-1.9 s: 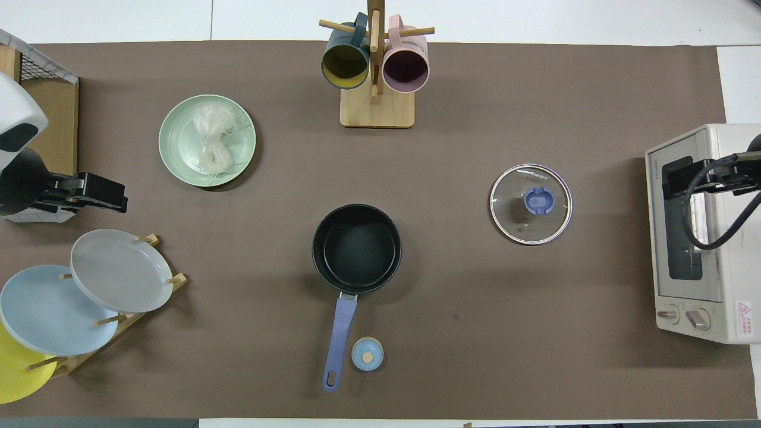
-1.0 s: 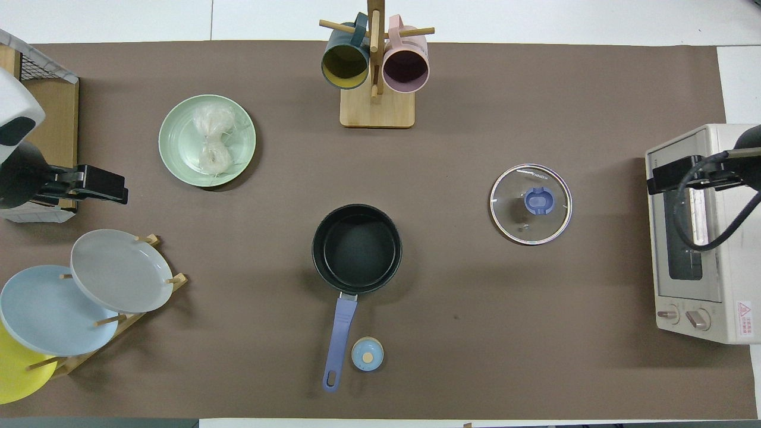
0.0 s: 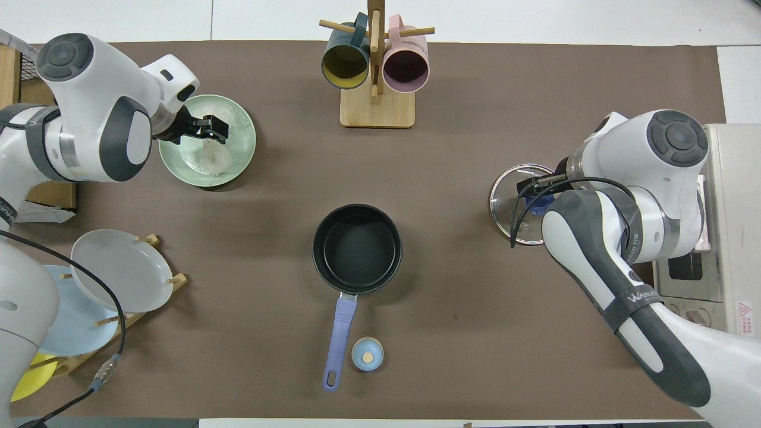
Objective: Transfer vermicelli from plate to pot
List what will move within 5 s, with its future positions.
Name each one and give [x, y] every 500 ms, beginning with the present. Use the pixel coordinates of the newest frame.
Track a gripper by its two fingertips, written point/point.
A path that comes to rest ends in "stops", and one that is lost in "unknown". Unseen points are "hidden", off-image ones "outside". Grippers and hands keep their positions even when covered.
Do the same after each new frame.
white vermicelli bundle: [214, 138] [214, 138] [210, 136] [193, 129] [271, 206] [367, 263] [367, 256] [361, 253] [357, 252] [356, 251] hidden
glass lid with blue knob: [530, 204] [530, 204] [530, 204] [530, 204] [531, 202] [528, 186] [526, 179] [490, 189] [446, 205] [368, 238] [357, 246]
robot's left gripper: [220, 136]/[178, 137] [227, 141]/[187, 138] [214, 140]/[201, 139] [191, 128]/[179, 129] [274, 206]/[258, 210] [377, 270]/[364, 272] [369, 254]/[357, 256] [362, 248]/[347, 249] [297, 217]/[243, 221] [155, 197]/[94, 198] [139, 195]/[75, 196]
robot's right gripper: [567, 184]/[524, 191] [562, 189]/[520, 195] [558, 193]/[517, 199] [553, 195]/[520, 200] [551, 193]/[522, 197] [547, 175]/[516, 181] [548, 165]/[514, 172] [515, 174]/[480, 179] [467, 194]/[431, 197] [383, 236]/[348, 237] [374, 240]/[341, 242]

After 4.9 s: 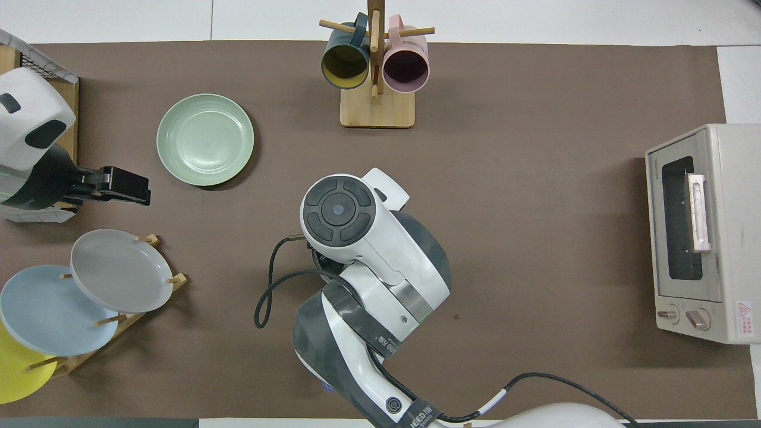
robot's left gripper: [143, 195]/[80, 196] [128, 199]/[63, 201] [131, 203]/[67, 205] [127, 201]/[62, 203] stops
robot's right gripper: [374, 241]/[341, 243] [373, 240]/[341, 240] [373, 240]/[340, 240] [372, 242]/[339, 241] [373, 244]/[341, 243] [384, 237]/[339, 235] [469, 181]/[416, 181] [623, 157]/[561, 162] [708, 165]/[643, 172] [727, 184]/[663, 192] [724, 193]/[661, 203]

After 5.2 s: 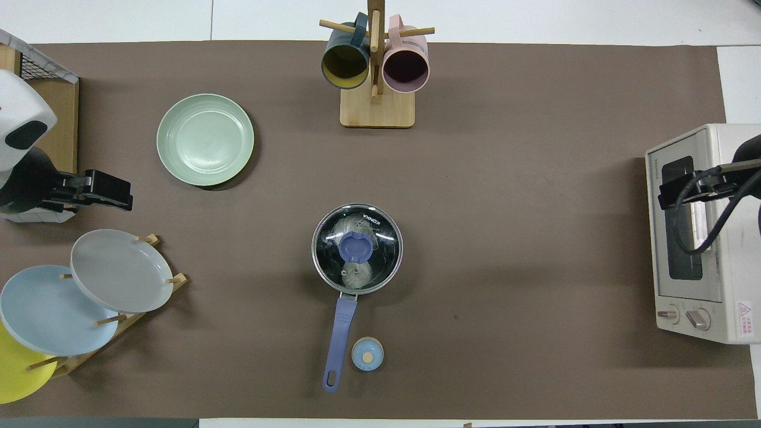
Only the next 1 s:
robot's right gripper: [727, 193]/[664, 201] [743, 189]/[678, 197] [726, 189]/[664, 196]

